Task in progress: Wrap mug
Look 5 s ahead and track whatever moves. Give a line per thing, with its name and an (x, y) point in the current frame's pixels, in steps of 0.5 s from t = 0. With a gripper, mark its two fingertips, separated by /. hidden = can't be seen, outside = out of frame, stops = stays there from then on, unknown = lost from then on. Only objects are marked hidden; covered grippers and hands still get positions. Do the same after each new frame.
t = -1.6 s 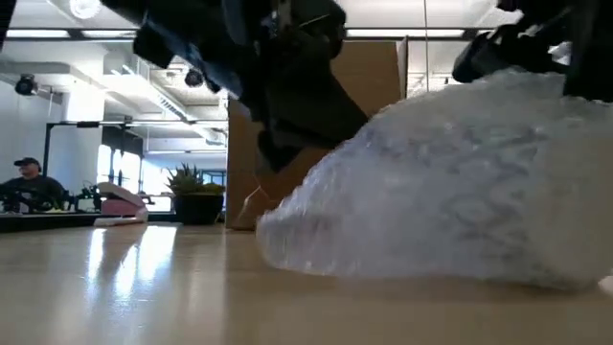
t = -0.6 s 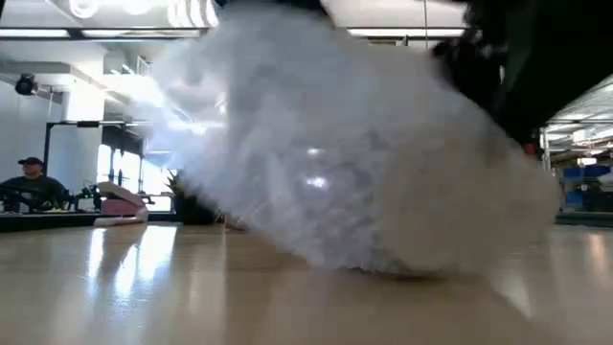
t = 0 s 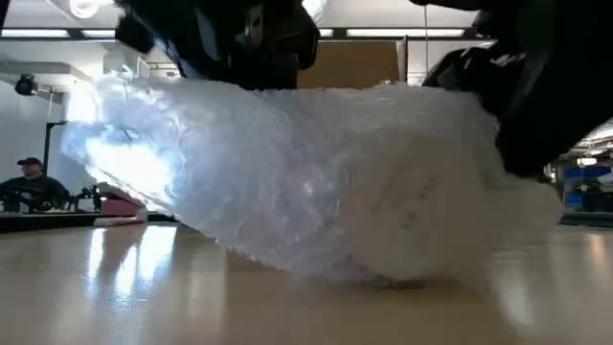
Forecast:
patterned ceramic mug: (410, 196) (393, 156) (369, 133) (392, 139) (413, 146) (410, 149) (406, 149) (387, 152) (369, 153) (358, 153) (365, 153)
clear bubble wrap sheet: (316, 174) (355, 137) (390, 117) (431, 137) (453, 154) (453, 158) (442, 159) (402, 165) (356, 169) (307, 173) (295, 177)
left gripper: (287, 113)/(263, 113) (296, 93)/(269, 102) (316, 79)/(283, 96) (348, 82)/(292, 112) (365, 95)/(295, 135) (369, 97)/(301, 138) (365, 82)/(303, 119) (346, 37)/(284, 69) (322, 8)/(263, 35) (298, 4)/(244, 28) (298, 2)/(242, 28)
right gripper: (517, 174)/(441, 110) (520, 158)/(459, 101) (529, 149)/(465, 101) (554, 114)/(483, 74) (565, 88)/(504, 47) (549, 64)/(495, 31) (523, 35)/(475, 15) (501, 43)/(457, 18) (469, 40)/(429, 18) (435, 26)/(399, 15) (452, 34)/(408, 20)

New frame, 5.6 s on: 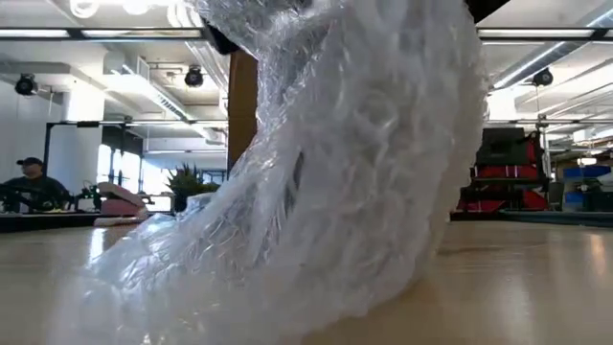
patterned ceramic mug: (360, 153) (360, 153) (360, 153) (360, 153) (360, 153) (360, 153) (360, 153) (360, 153) (362, 153) (370, 153) (374, 153)
clear bubble wrap sheet: (311, 172) (311, 172) (321, 161) (317, 168) (321, 168) (321, 168) (321, 168) (315, 164) (314, 162) (329, 166) (298, 152)
left gripper: (278, 14)/(227, 53) (230, 10)/(184, 45) (311, 53)/(259, 62) (312, 68)/(254, 79) (316, 72)/(254, 91) (316, 67)/(251, 88) (316, 67)/(251, 88) (273, 7)/(219, 36) (295, 40)/(233, 63) (306, 69)/(238, 92) (288, 38)/(234, 56)
right gripper: (460, 38)/(412, 24) (460, 38)/(412, 24) (460, 38)/(412, 24) (452, 36)/(406, 22) (436, 24)/(402, 14) (436, 24)/(402, 14) (436, 24)/(402, 14) (450, 39)/(407, 25) (447, 40)/(406, 26) (432, 25)/(400, 14) (441, 22)/(406, 12)

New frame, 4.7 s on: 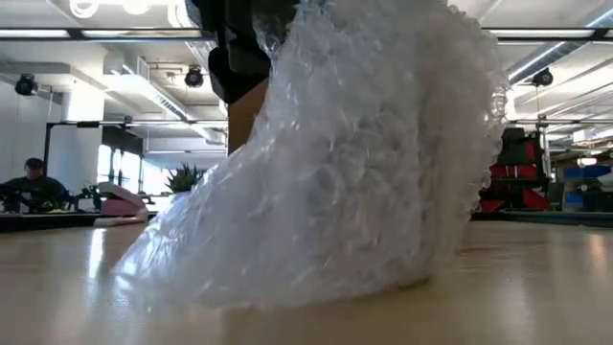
patterned ceramic mug: (374, 153) (374, 153) (377, 152) (396, 154) (393, 158) (382, 158) (373, 159) (372, 161) (375, 159) (380, 150) (350, 151)
clear bubble wrap sheet: (335, 168) (273, 142) (279, 135) (324, 136) (334, 161) (327, 159) (319, 159) (311, 160) (311, 157) (307, 152) (292, 149)
left gripper: (311, 81)/(239, 103) (273, 10)/(230, 24) (284, 5)/(238, 21) (311, 35)/(246, 59) (311, 81)/(235, 103) (311, 79)/(235, 99) (312, 75)/(237, 93) (314, 66)/(243, 81) (306, 61)/(238, 80) (302, 56)/(233, 71) (269, 42)/(210, 50)
right gripper: (426, 19)/(397, 10) (450, 24)/(412, 14) (453, 27)/(415, 16) (465, 47)/(427, 32) (465, 79)/(428, 61) (446, 67)/(414, 54) (431, 59)/(401, 49) (431, 67)/(397, 53) outside (439, 42)/(403, 28) (431, 58)/(387, 43)

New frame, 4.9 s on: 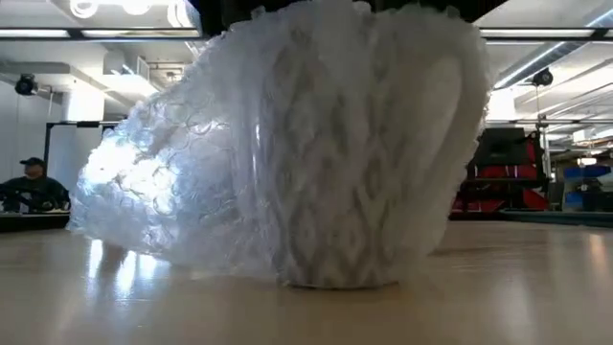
patterned ceramic mug: (350, 151) (350, 151) (347, 149) (335, 150) (323, 151) (314, 151) (312, 151) (314, 151) (316, 151) (315, 153) (309, 156)
clear bubble wrap sheet: (292, 149) (289, 151) (311, 146) (295, 149) (278, 152) (266, 153) (265, 153) (268, 152) stops
left gripper: (283, 48)/(225, 48) (216, 19)/(151, 59) (266, 43)/(177, 94) (271, 43)/(186, 78) (275, 43)/(196, 62) (284, 43)/(203, 53) (290, 43)/(206, 53) (283, 43)/(206, 55) (277, 43)/(206, 57) (272, 44)/(201, 62) (271, 48)/(190, 73)
right gripper: (431, 58)/(388, 43) (431, 58)/(383, 43) (431, 62)/(383, 43) (416, 60)/(368, 43) (402, 59)/(354, 43) (389, 58)/(341, 43) (384, 57)/(336, 42) (388, 55)/(337, 41) (391, 54)/(339, 39) (388, 54)/(339, 40) (375, 57)/(336, 45)

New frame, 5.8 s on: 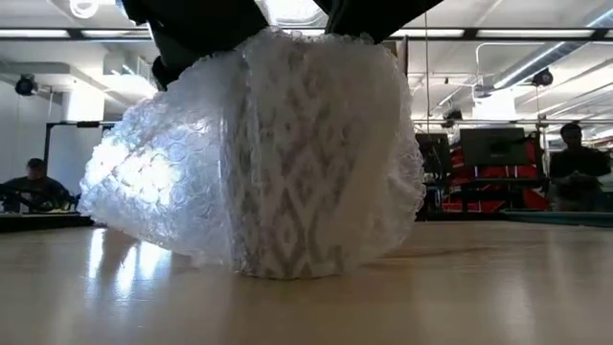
patterned ceramic mug: (301, 161) (307, 160) (316, 159) (352, 155) (381, 158) (376, 176) (376, 190) (361, 189) (369, 180) (417, 160) (434, 152)
clear bubble wrap sheet: (265, 161) (269, 161) (282, 158) (323, 153) (359, 157) (371, 170) (386, 184) (368, 190) (375, 181) (413, 165) (425, 156)
left gripper: (268, 53)/(172, 91) (277, 53)/(178, 94) (286, 54)/(182, 96) (236, 28)/(154, 50) (189, 16)/(132, 17) (206, 55)/(147, 47) (237, 109)/(168, 84) (294, 193)/(271, 199) (295, 180)/(269, 198) (261, 101)/(200, 136) (245, 66)/(161, 114)
right gripper: (354, 62)/(330, 53) (345, 56)/(324, 50) (345, 72)/(321, 57) (367, 62)/(347, 47) (392, 48)/(376, 42) (408, 85)/(383, 80) (422, 137)/(388, 127) (375, 192)/(380, 146) (385, 171)/(376, 129) (396, 118)/(366, 105) (389, 88)/(352, 87)

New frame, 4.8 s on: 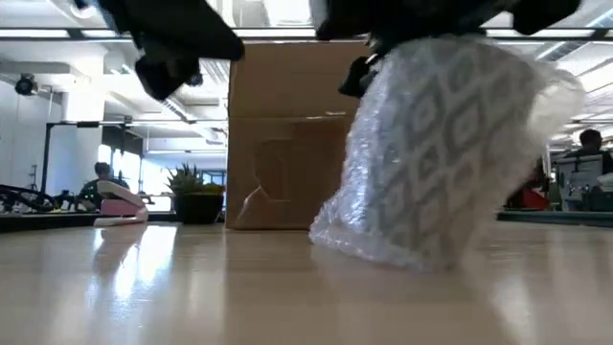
patterned ceramic mug: (446, 149) (416, 158) (416, 158) (416, 158) (414, 159) (407, 159) (403, 159) (403, 159) (403, 159) (411, 159) (421, 159)
clear bubble wrap sheet: (437, 155) (407, 156) (407, 156) (407, 156) (406, 158) (401, 158) (413, 152) (424, 149) (431, 150) (428, 151) (424, 151)
left gripper: (241, 53)/(158, 99) (250, 86)/(165, 136) (275, 70)/(181, 127) (337, 57)/(228, 110) (376, 68)/(270, 118) (373, 80)/(272, 127) (372, 81)/(270, 129) (366, 59)/(259, 110) (355, 19)/(239, 76) (376, 45)/(273, 101) (374, 77)/(278, 129)
right gripper: (402, 86)/(359, 91) (369, 91)/(340, 81) (437, 55)/(414, 43) (490, 124)/(445, 95) (491, 172)/(451, 134) (477, 166)/(443, 131) (446, 91)/(419, 63) (440, 65)/(412, 39) (455, 86)/(421, 58) (447, 86)/(414, 58) (436, 86)/(402, 58)

